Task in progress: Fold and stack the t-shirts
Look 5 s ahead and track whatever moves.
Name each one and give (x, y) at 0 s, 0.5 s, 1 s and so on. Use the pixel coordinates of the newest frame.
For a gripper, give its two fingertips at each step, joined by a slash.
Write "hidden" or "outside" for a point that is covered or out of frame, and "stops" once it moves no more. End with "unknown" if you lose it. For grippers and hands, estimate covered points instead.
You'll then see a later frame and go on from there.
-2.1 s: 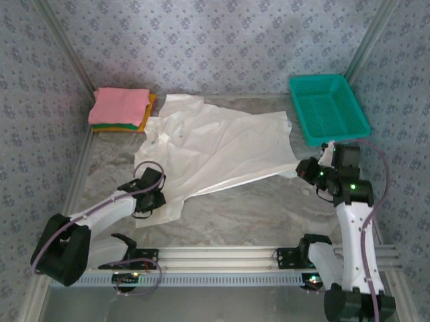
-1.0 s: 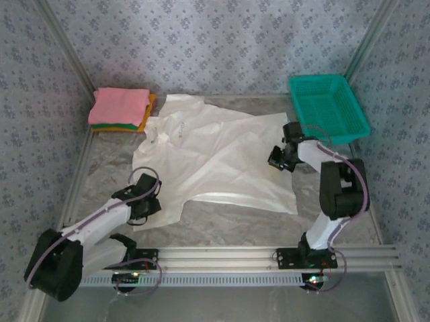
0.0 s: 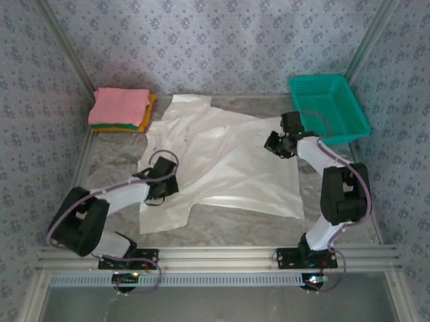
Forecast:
white t-shirt: (217, 163) (216, 170) (214, 168) (212, 166) (210, 164) (210, 164) (208, 166) (201, 172) stops
robot's left gripper: (170, 188)/(170, 188) (158, 174)/(159, 173) (168, 141)/(172, 140) (160, 131)/(163, 130) (159, 126)/(162, 125) (164, 116)/(170, 115) (174, 118)/(181, 117) (175, 131)/(181, 130) (175, 130)/(181, 128) (173, 135)/(180, 134) (173, 135)/(180, 134)
robot's right gripper: (269, 147)/(269, 147) (255, 147)/(255, 147) (260, 138)/(261, 138) (272, 132)/(273, 132) (274, 113)/(279, 115) (261, 115)/(270, 118) (261, 121)/(262, 121) (224, 162)/(229, 161) (241, 133)/(250, 134) (241, 151)/(245, 153) (237, 145)/(243, 148)

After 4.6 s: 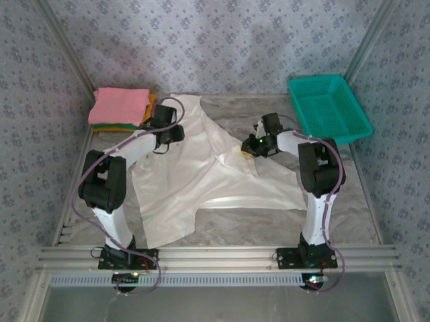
white t-shirt: (200, 172) (200, 172) (200, 172) (200, 172) (201, 172) (202, 170) (208, 165) (210, 163) (213, 160) stops
robot's left gripper: (173, 134)/(180, 133) (173, 135)/(180, 134) (173, 137)/(180, 136) (172, 137)/(179, 136) (170, 137)/(176, 136) (169, 139)/(175, 138) (167, 139)/(174, 137) (159, 140)/(166, 139) (155, 143)/(162, 141) (151, 142)/(158, 140) (150, 140)/(158, 137)
robot's right gripper: (242, 150)/(244, 151) (236, 144)/(242, 147) (235, 140)/(235, 140) (236, 139)/(242, 143) (233, 143)/(233, 144) (247, 124)/(247, 124) (260, 97)/(260, 97) (278, 92)/(278, 92) (288, 88)/(289, 88) (284, 74)/(294, 75) (280, 92)/(280, 92)

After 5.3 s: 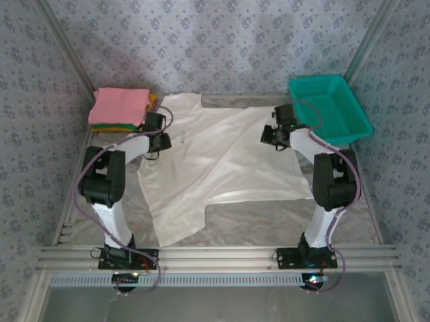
white t-shirt: (216, 160) (215, 159) (212, 150) stops
robot's left gripper: (159, 145)/(166, 143) (171, 130)/(177, 127) (169, 118)/(175, 115) (138, 130)/(148, 125) (133, 215)/(143, 206) (142, 226)/(153, 218) (143, 227)/(151, 221) (143, 226)/(150, 221) (148, 220)/(150, 219) (152, 203)/(152, 203) (147, 202)/(147, 202)
robot's right gripper: (266, 137)/(267, 137) (270, 145)/(270, 145) (270, 138)/(270, 138) (268, 131)/(274, 134) (255, 175)/(266, 175) (255, 173)/(270, 172) (253, 172)/(267, 171) (252, 173)/(267, 172) (252, 173)/(267, 172) (265, 171)/(280, 174) (292, 188)/(303, 199)

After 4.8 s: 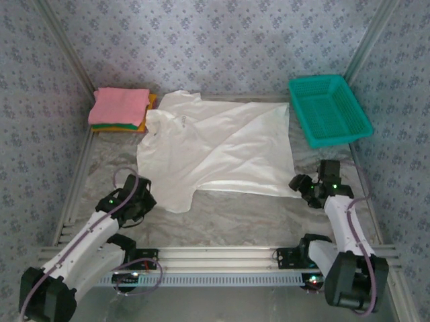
robot's left gripper: (148, 203)/(148, 203) (145, 204)/(145, 204) (145, 204)/(145, 204) (145, 205)/(145, 205) (140, 192)/(140, 192) (133, 191)/(133, 191) (132, 179)/(132, 179) (133, 190)/(133, 190) (138, 191)/(138, 191) (142, 170)/(142, 170) (145, 146)/(145, 146)
robot's right gripper: (293, 185)/(305, 196) (289, 189)/(299, 200) (291, 190)/(299, 200) (297, 192)/(297, 192) (303, 182)/(303, 183) (304, 187)/(304, 187) (309, 159)/(310, 160) (301, 183)/(301, 184) (302, 203)/(302, 203) (301, 196)/(302, 197) (302, 176)/(302, 176)

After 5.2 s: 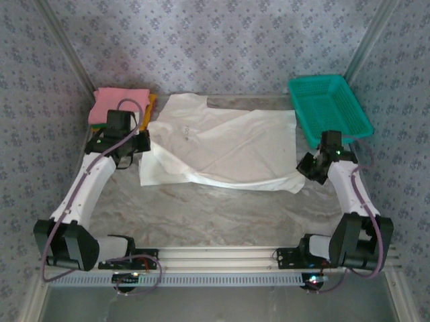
white t-shirt: (217, 146) (218, 144) (218, 142) (218, 142) (218, 142) (218, 142) (219, 142) (220, 142) (220, 142) (223, 144) (226, 145)
robot's left gripper: (146, 140)/(146, 140) (147, 135)/(147, 135) (149, 127)/(149, 127) (145, 114)/(157, 115) (147, 143)/(162, 142) (144, 174)/(154, 171) (143, 173)/(152, 170) stops
robot's right gripper: (302, 172)/(302, 172) (300, 163)/(300, 164) (298, 153)/(299, 153) (295, 142)/(300, 144) (292, 164)/(300, 169) (294, 176)/(300, 182) (296, 175)/(296, 176) (303, 168)/(308, 174) (296, 180)/(301, 186) (298, 178)/(298, 178) (307, 174)/(307, 174)

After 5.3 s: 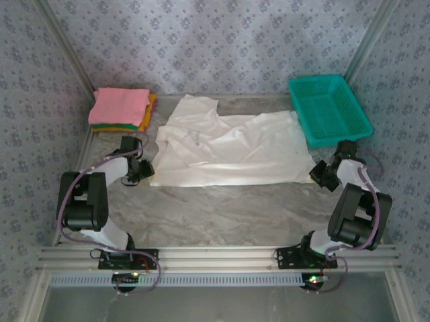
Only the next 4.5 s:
white t-shirt: (228, 146) (228, 147) (227, 149) (226, 151) (221, 154) stops
robot's left gripper: (141, 176)/(150, 173) (139, 169)/(149, 165) (166, 164)/(167, 164) (156, 176)/(157, 175) (158, 162)/(163, 159) (164, 173)/(174, 167) (174, 167)/(175, 166) (178, 152)/(179, 152) (179, 131)/(188, 128) (180, 166)/(181, 165)
robot's right gripper: (314, 180)/(315, 180) (311, 170)/(316, 174) (287, 169)/(287, 169) (280, 179)/(280, 180) (274, 167)/(275, 167) (265, 160)/(272, 164) (264, 159)/(272, 162) stops

